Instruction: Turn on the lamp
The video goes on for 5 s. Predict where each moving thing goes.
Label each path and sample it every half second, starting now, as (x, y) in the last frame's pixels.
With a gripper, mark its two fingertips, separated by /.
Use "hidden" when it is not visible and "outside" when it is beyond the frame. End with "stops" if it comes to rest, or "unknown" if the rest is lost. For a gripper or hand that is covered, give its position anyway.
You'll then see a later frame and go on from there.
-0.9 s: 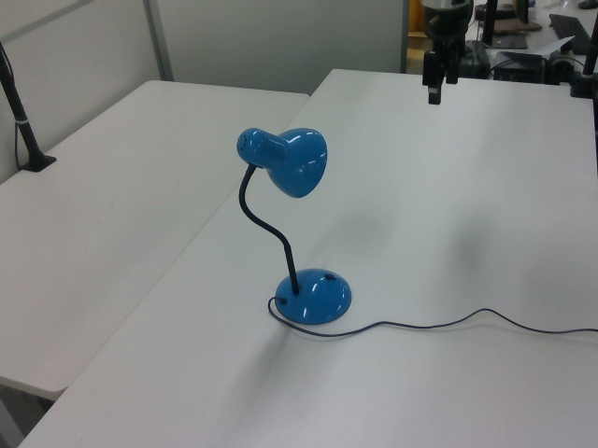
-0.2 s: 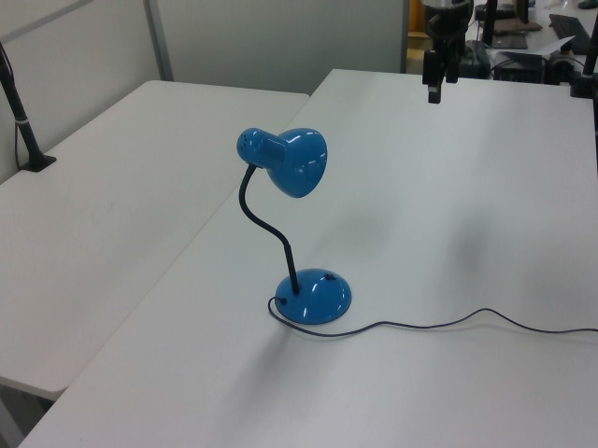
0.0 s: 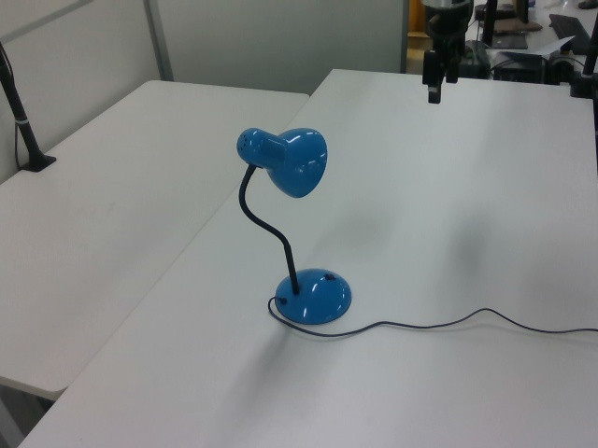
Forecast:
gripper: (451, 83)/(435, 102) (451, 84)/(435, 103) (449, 85)/(436, 104) (446, 92)/(435, 111) (435, 112)/(427, 130) (425, 143)/(425, 144) (390, 186)/(390, 186) (357, 233)/(357, 233) (343, 247)/(343, 247) (337, 261)/(337, 261) (327, 268)/(327, 268)

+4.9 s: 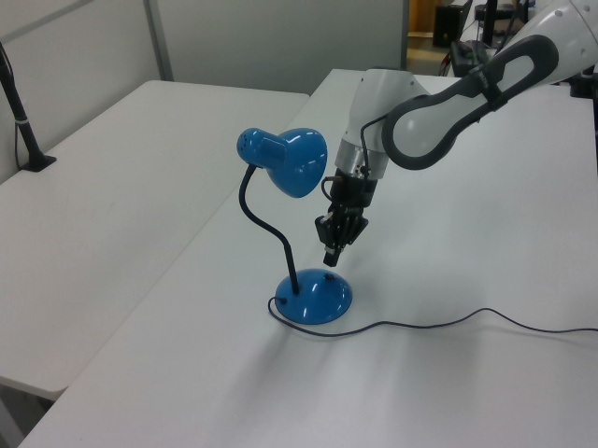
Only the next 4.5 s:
gripper: (329, 265)/(329, 265) (325, 270)/(324, 270) (324, 274)/(324, 274) (321, 276)/(320, 276) (315, 268)/(314, 268) (334, 228)/(333, 228) (399, 165)/(398, 165) (443, 118)/(432, 128) (444, 92)/(430, 111) (444, 91)/(430, 110)

